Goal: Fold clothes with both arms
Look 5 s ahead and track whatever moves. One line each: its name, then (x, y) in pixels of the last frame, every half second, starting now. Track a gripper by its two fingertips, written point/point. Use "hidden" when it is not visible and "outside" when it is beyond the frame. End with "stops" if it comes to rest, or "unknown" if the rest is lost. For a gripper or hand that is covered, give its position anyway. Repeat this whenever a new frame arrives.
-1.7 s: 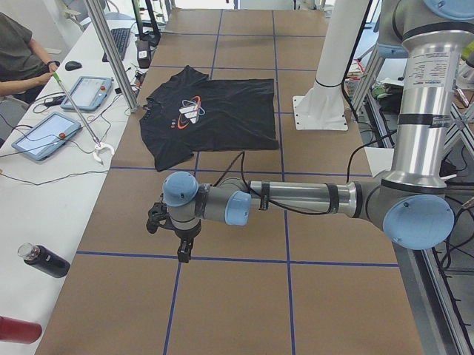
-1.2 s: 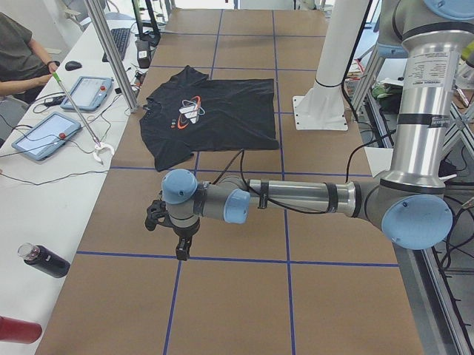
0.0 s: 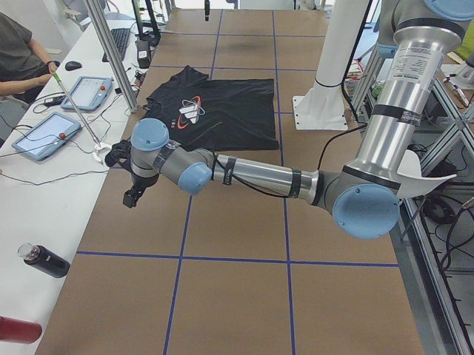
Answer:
robot's left gripper: (134, 203)/(151, 183) (133, 194)/(150, 175) (144, 173)/(155, 153) (151, 158)/(158, 139) (153, 150)/(159, 131) (153, 149)/(159, 130) stops
robot's right gripper: (210, 21)/(210, 16) (203, 32)/(202, 26) (195, 39)/(195, 33) (192, 50)/(192, 44) (192, 62)/(191, 55) (193, 68)/(192, 61) (193, 68)/(192, 65) (192, 67)/(192, 66) (188, 65)/(188, 65) (186, 77)/(186, 77) (179, 90)/(179, 90)

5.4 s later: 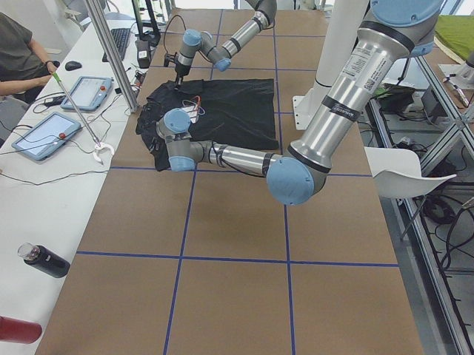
robot's left gripper: (154, 147)/(160, 128) (158, 143)/(162, 125) (156, 158)/(159, 141) (155, 170)/(159, 154) (157, 171)/(160, 158) (157, 170)/(160, 160) (159, 169)/(161, 161) (160, 164)/(160, 163) (159, 145)/(159, 145) (167, 122)/(167, 122) (167, 111)/(167, 111)
robot's right gripper: (178, 91)/(178, 91) (179, 87)/(181, 83) (181, 82)/(183, 76) (181, 81)/(184, 75) (181, 80)/(184, 75) (181, 79)/(183, 74) (180, 79)/(183, 74) (180, 79)/(183, 73) (180, 78)/(183, 73) (181, 76)/(184, 71) (183, 73)/(186, 68)

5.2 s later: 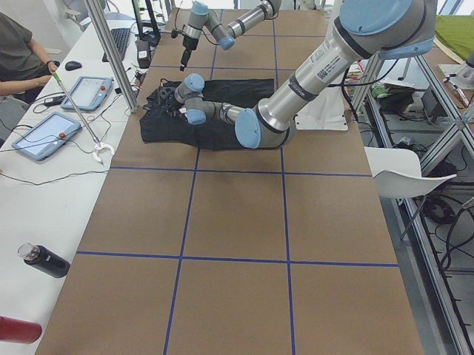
robot's left gripper: (168, 110)/(168, 110) (170, 110)/(170, 101) (188, 107)/(188, 89) (211, 112)/(209, 93) (224, 129)/(222, 110) (227, 130)/(225, 112) stops
robot's right gripper: (184, 70)/(187, 66) (185, 69)/(188, 65) (196, 66)/(199, 63) (218, 65)/(222, 62) (246, 72)/(249, 68) (264, 79)/(266, 74) (272, 78)/(273, 73) (274, 81)/(275, 76) stops

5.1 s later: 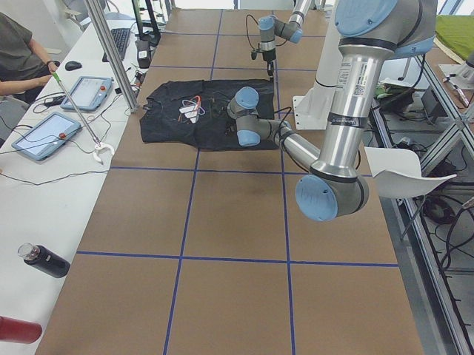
robot's left gripper: (227, 131)/(224, 113) (226, 132)/(224, 114) (226, 133)/(223, 115) (225, 134)/(223, 116) (225, 134)/(223, 116) (225, 134)/(223, 116) (225, 133)/(223, 115) (225, 133)/(223, 115) (226, 132)/(223, 114) (234, 138)/(231, 120) (260, 141)/(255, 124)

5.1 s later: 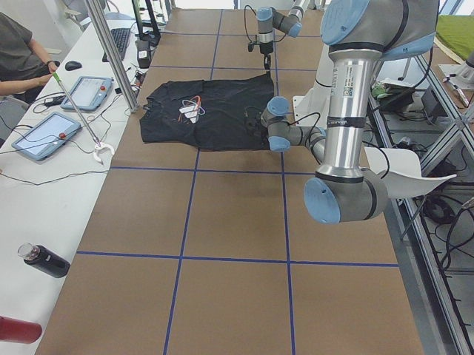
robot's left gripper: (262, 142)/(258, 125) (269, 146)/(264, 130) (272, 147)/(267, 132) (275, 147)/(270, 133) (277, 148)/(272, 135) (278, 147)/(273, 135) (277, 145)/(274, 136) (277, 145)/(274, 137) (278, 146)/(274, 138) stops
robot's right gripper: (271, 74)/(271, 74) (271, 73)/(271, 73) (269, 71)/(269, 71) (269, 71)/(269, 71) (268, 70)/(268, 70) (267, 69)/(267, 69) stops

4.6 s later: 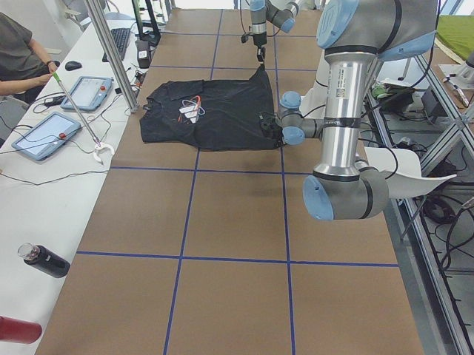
robot's left gripper: (278, 146)/(275, 138) (277, 142)/(277, 141) (278, 136)/(278, 136) (279, 141)/(278, 139) (281, 146)/(276, 133) (281, 146)/(275, 131) (280, 145)/(275, 128) (279, 148)/(275, 131) (278, 149)/(274, 132) (277, 146)/(274, 134) (276, 144)/(274, 135)

